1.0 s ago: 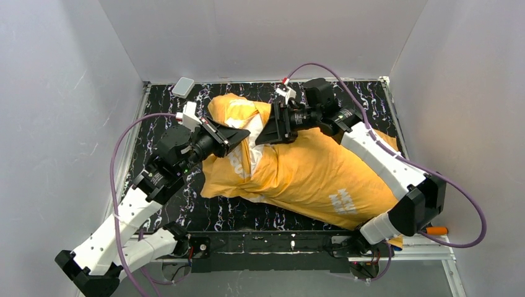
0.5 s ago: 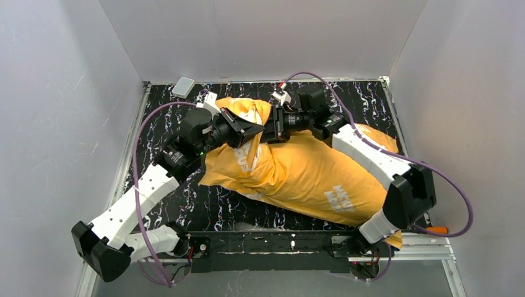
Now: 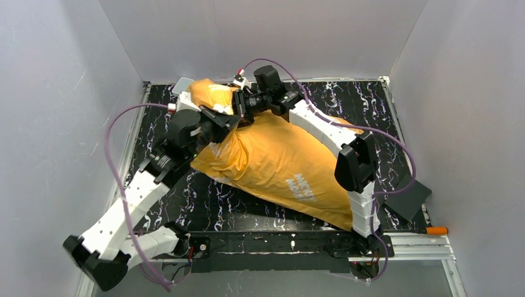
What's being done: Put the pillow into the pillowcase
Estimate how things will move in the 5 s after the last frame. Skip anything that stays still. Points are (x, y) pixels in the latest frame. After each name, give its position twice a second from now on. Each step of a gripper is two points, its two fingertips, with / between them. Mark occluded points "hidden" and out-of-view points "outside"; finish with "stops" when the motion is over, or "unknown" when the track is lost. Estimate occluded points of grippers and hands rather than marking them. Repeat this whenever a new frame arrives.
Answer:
pillow in yellow and blue Mickey pillowcase: (277, 158) (284, 163) (285, 165) (287, 166) (280, 165) (268, 163) (256, 161) (251, 159) (252, 156) (285, 140) (302, 131)
left gripper: (240, 118)/(238, 122) (228, 143)/(226, 147) (225, 134)/(226, 151) (223, 124)/(226, 154) (223, 121)/(229, 157) (225, 124)/(234, 160) (227, 127)/(238, 163) (230, 126)/(239, 162) (225, 122)/(233, 158) (244, 126)/(246, 154) (250, 130)/(250, 153)
right gripper: (240, 126)/(236, 117) (248, 137)/(259, 140) (271, 143)/(289, 144) (295, 149)/(319, 147) (302, 148)/(328, 146) (297, 143)/(321, 140) (292, 137)/(315, 135) (292, 142)/(309, 149) (290, 148)/(296, 157) (286, 113)/(290, 116) (286, 91)/(294, 94)

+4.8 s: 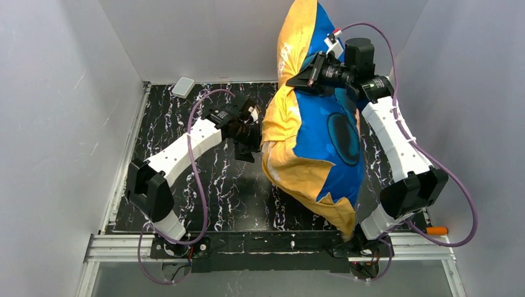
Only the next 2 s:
pillow in yellow and blue Mickey pillowcase: (317, 127) (273, 140) (260, 146) (264, 147) (264, 148)
left gripper: (266, 131)/(261, 153) (219, 127)/(229, 153) (194, 130)/(208, 157) (177, 147)/(198, 163) (163, 154)/(195, 155)
right gripper: (286, 83)/(290, 86) (286, 108)/(305, 110) (310, 134)/(346, 130) (334, 149)/(376, 152) (342, 152)/(382, 161)

